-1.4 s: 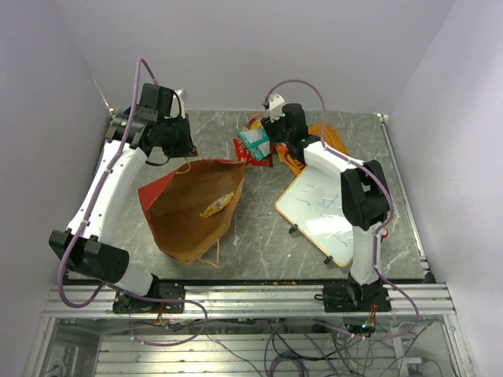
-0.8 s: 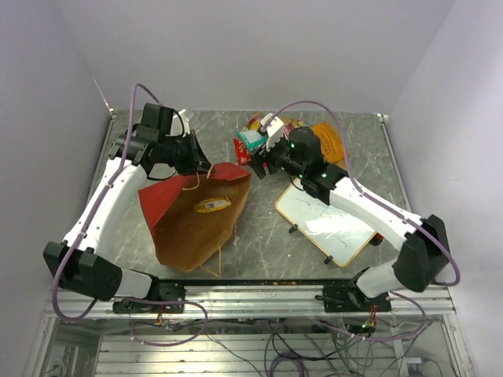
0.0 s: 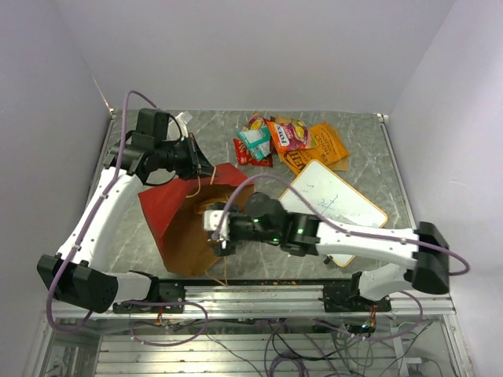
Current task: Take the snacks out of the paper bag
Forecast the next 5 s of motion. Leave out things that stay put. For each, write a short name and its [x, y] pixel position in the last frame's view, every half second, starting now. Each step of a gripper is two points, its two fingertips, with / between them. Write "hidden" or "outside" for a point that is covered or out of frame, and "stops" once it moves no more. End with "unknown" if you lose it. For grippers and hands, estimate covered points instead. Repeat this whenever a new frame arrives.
red paper bag: [195, 217] [197, 216] [200, 216] [200, 216] [200, 215] [201, 215] [211, 214] [249, 190] [214, 157] [202, 173] [203, 174]
yellow candy packet: [212, 205] [215, 204] hidden hidden hidden hidden [220, 187] [253, 127] [269, 83] [284, 79] [303, 104]
robot's left gripper: [217, 173]/[217, 173] [212, 158]/[212, 158] [207, 159]/[207, 159] [207, 161]/[207, 161] [204, 159]/[204, 159] [202, 162]/[202, 162] [222, 152]/[222, 152] [223, 145]/[223, 145] [195, 152]/[195, 152] [173, 164]/[173, 164] [161, 174]/[165, 170]
robot's right gripper: [206, 242]/[207, 215] [202, 232]/[202, 209] [203, 220]/[202, 202] [200, 224]/[198, 206] [198, 211]/[198, 208] [206, 208]/[206, 207] [220, 180]/[220, 179] [253, 121]/[254, 120] [272, 70]/[273, 69] [285, 63]/[286, 63] [307, 108]/[307, 108]

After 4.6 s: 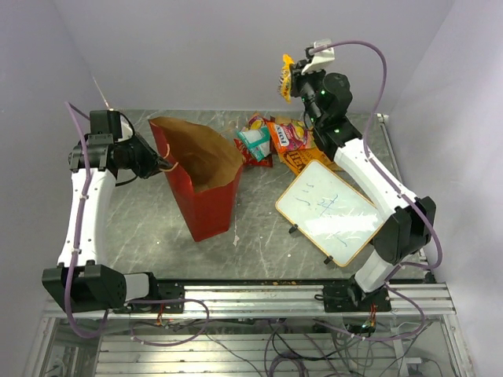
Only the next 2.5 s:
yellow candy packet: [286, 79] [303, 104] hidden [296, 153] stops
robot's left gripper: [171, 165]/[171, 165] [159, 175]/[165, 169] [143, 176]/[167, 159] [136, 180]/[161, 165] [135, 181]/[161, 167] [129, 158]/[156, 148]
robot's right gripper: [291, 65]/[292, 65] [308, 117]/[309, 116] [286, 134]/[295, 133] [282, 131]/[309, 131] [305, 136]/[334, 140] [359, 147]/[388, 151]

